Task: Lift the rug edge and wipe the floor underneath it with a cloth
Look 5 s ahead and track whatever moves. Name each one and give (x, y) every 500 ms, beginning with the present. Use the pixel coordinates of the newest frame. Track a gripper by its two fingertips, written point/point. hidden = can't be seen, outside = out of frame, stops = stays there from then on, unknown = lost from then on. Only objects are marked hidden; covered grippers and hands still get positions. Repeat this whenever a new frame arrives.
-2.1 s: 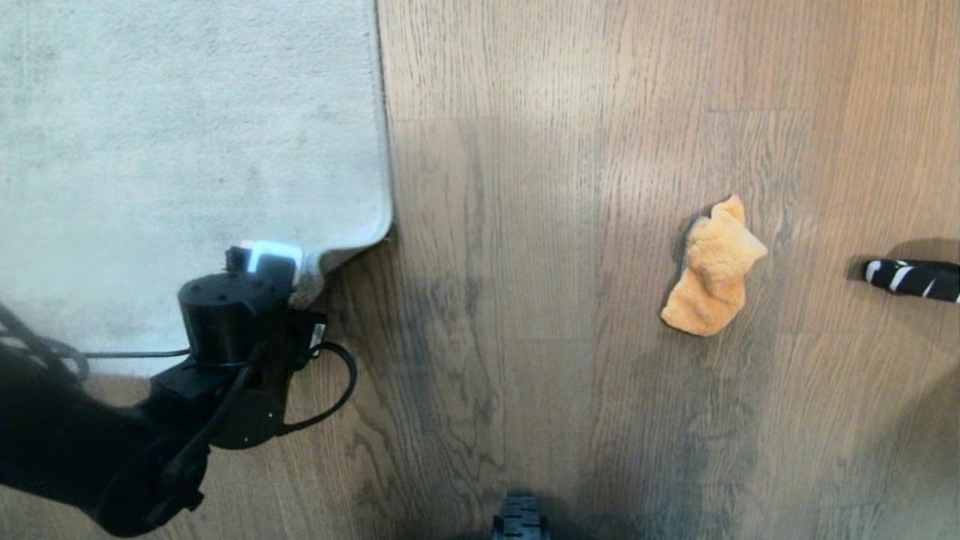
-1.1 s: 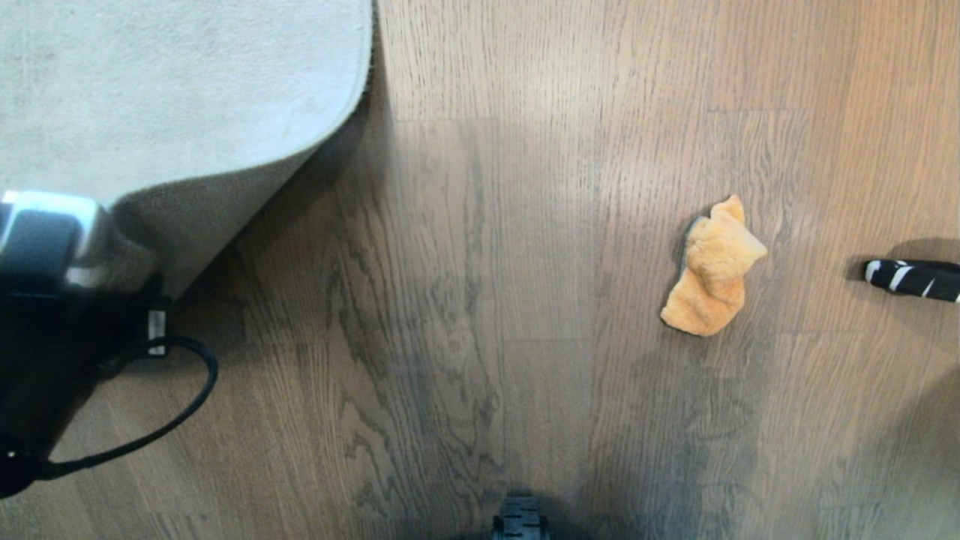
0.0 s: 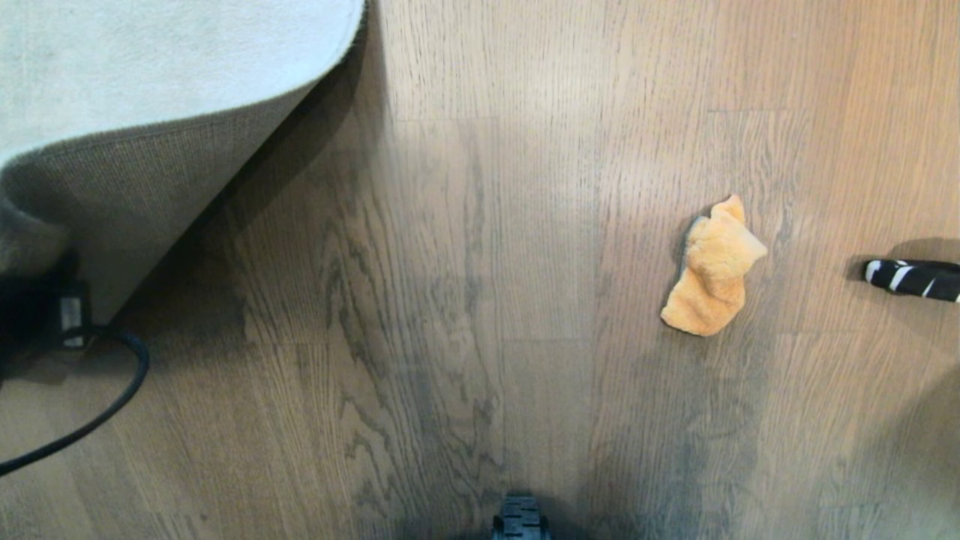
light grey rug: (141, 131) (135, 129) (130, 128) (128, 127) (128, 127) (129, 127) (129, 127) (130, 132) (132, 147) (134, 161) (139, 173)
orange cloth: (714, 270) (714, 270) (714, 270) (714, 270) (714, 270) (714, 270) (714, 270) (724, 270) (753, 271) (783, 271) (821, 269)
robot's left gripper: (12, 255)/(76, 258) outside/(56, 264) outside/(45, 269) outside/(37, 264) outside/(38, 262) outside/(39, 259) stops

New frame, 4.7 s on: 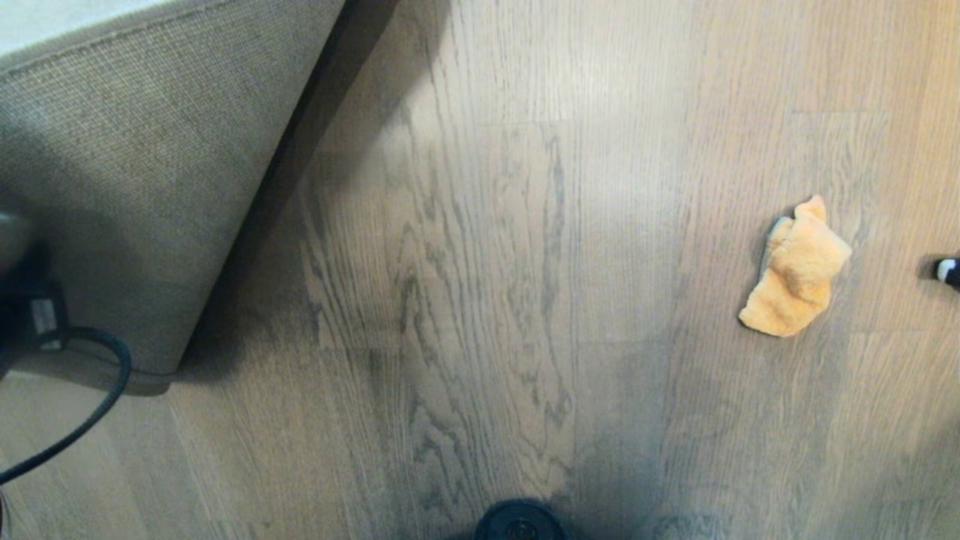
light grey rug: (135, 168) (141, 176) (137, 178) (136, 179) (139, 179) (142, 179) stops
orange cloth: (797, 272) (834, 267) stops
robot's left gripper: outside/(44, 256) outside/(37, 254) outside/(28, 257) outside/(30, 260) outside/(44, 259) outside/(56, 257) (13, 269)/(71, 269) (35, 278)/(90, 279) (54, 291)/(106, 292) (59, 302)/(110, 302) (58, 308)/(109, 308)
robot's right gripper: outside outside outside outside outside outside (841, 458)/(871, 449) (763, 407)/(815, 401) (751, 343)/(813, 337) (786, 314)/(860, 308) (798, 271)/(876, 265)

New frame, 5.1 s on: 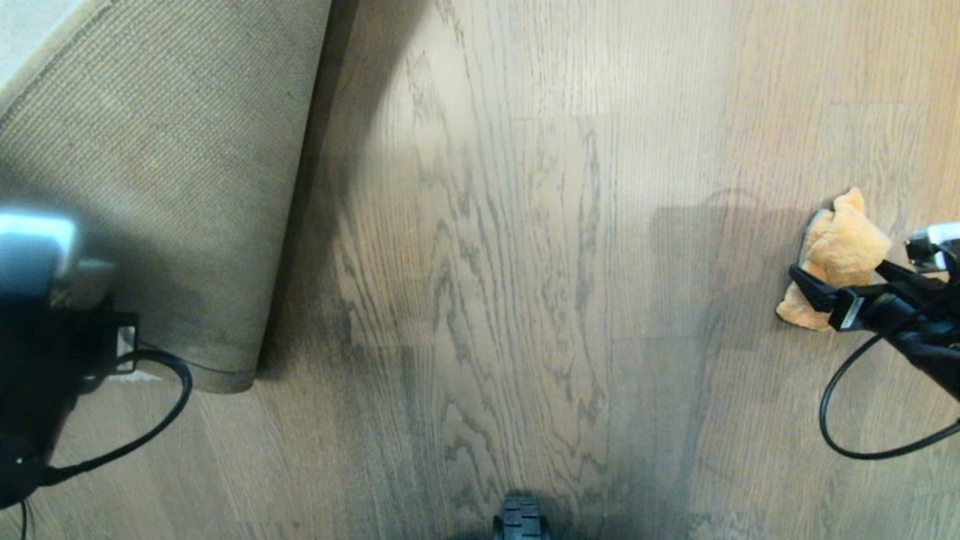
orange cloth: (834, 264) (837, 263) (842, 262) (845, 261) (845, 261) (845, 261) (843, 261) (842, 261) (837, 259) (831, 257) (713, 262)
robot's left gripper: (58, 309)/(109, 309) (59, 309)/(110, 309) (62, 312)/(112, 312) (63, 315)/(113, 315) (63, 319)/(114, 319) (63, 321)/(113, 320) (63, 321)/(114, 321) (64, 322)/(114, 321) (60, 320)/(110, 319) (51, 318)/(103, 317) (41, 318)/(94, 316)
robot's right gripper: (796, 268)/(873, 262) (803, 258)/(880, 253) (819, 252)/(900, 247) (854, 260)/(942, 257) (820, 257)/(901, 251) (807, 258)/(885, 252) (807, 246)/(882, 240) (830, 244)/(864, 241) (855, 245)/(863, 245) (848, 250)/(857, 249) (700, 257)/(707, 253)

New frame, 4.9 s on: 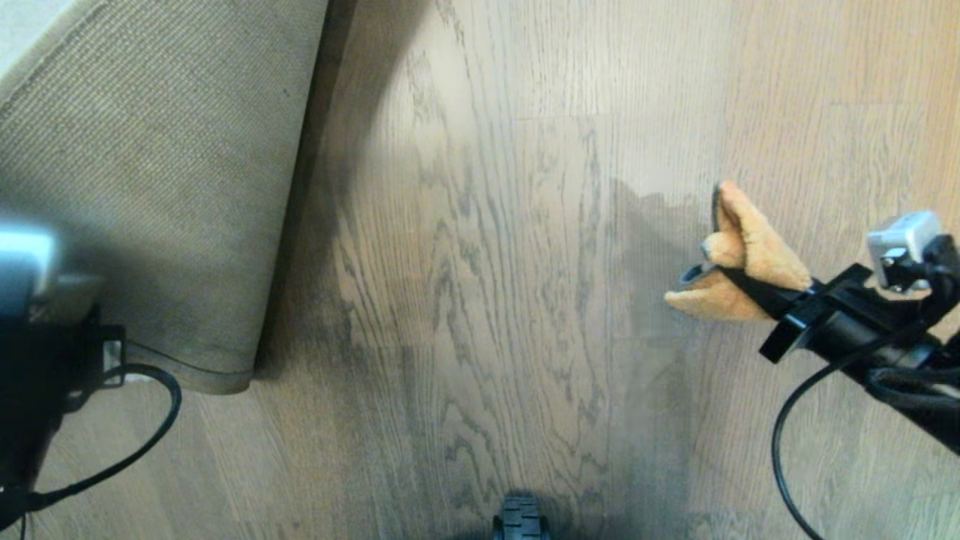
orange cloth: (739, 260) (550, 279) (426, 327) (389, 347) (353, 368) (369, 344) (402, 321) (423, 301) (444, 273) (463, 246) (456, 275)
robot's right gripper: (726, 256)/(733, 252) (531, 280)/(537, 274) (418, 333)/(424, 325) (374, 357)/(381, 349) (349, 369)/(356, 362) (356, 355)/(362, 349) (403, 305)/(409, 300) (423, 279)/(429, 274) (451, 249)/(457, 245) (491, 217)/(497, 214) (478, 240)/(484, 237)

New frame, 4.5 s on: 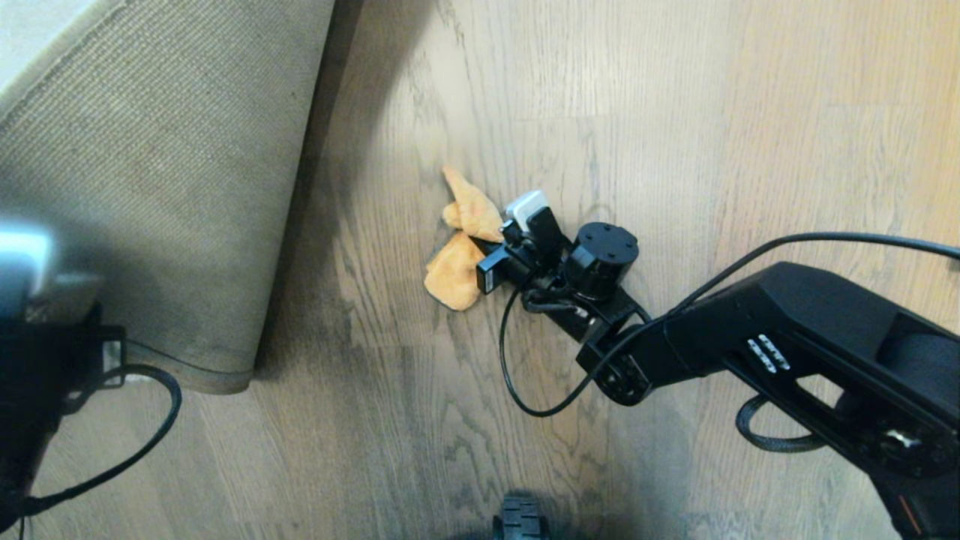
orange cloth: (463, 245) (456, 273) (444, 300) (396, 350) (389, 373) (415, 358) (440, 317) (465, 270) (500, 223) (473, 248) (417, 327)
robot's right gripper: (490, 218)/(496, 215) (480, 237)/(486, 233) (443, 287)/(448, 283) (393, 357)/(398, 351) (372, 396)/(377, 388) (413, 347)/(418, 342) (445, 288)/(450, 283) (482, 243)/(488, 239) (532, 193)/(538, 190) (477, 234)/(484, 230) (385, 334)/(392, 327)

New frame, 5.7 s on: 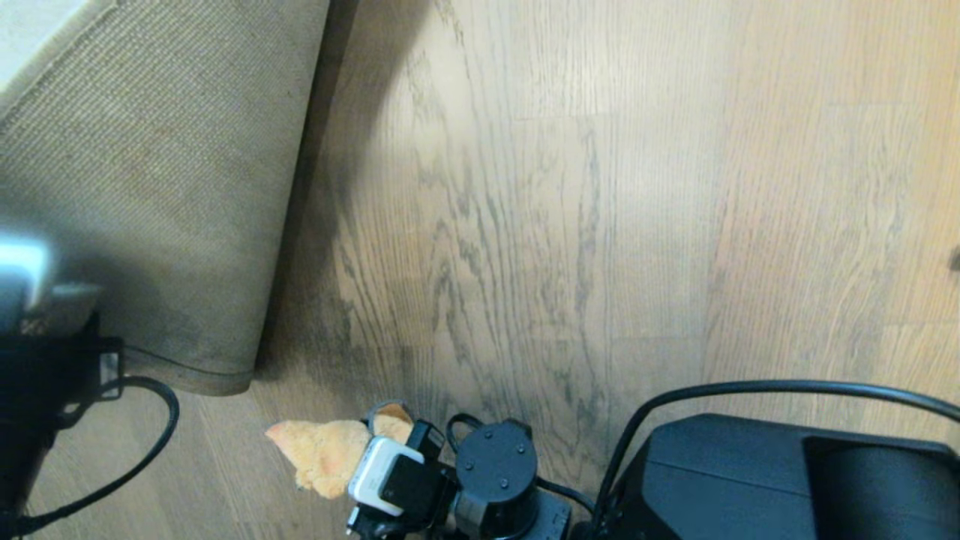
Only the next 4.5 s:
orange cloth: (341, 451) (372, 385) (396, 336) (441, 274) (485, 217) (530, 194) (612, 190) (761, 187) (884, 206) (920, 231)
robot's left gripper: (42, 326)/(95, 325) (54, 332)/(106, 331) (57, 335)/(108, 334) stops
robot's right gripper: (336, 453)/(341, 443) (365, 389)/(370, 382) (394, 329)/(400, 324) (438, 259)/(444, 255) (480, 190)/(487, 185) (507, 184)/(514, 180) (595, 195)/(602, 190) (753, 176)/(761, 172) (892, 203)/(902, 201) (935, 224)/(944, 222)

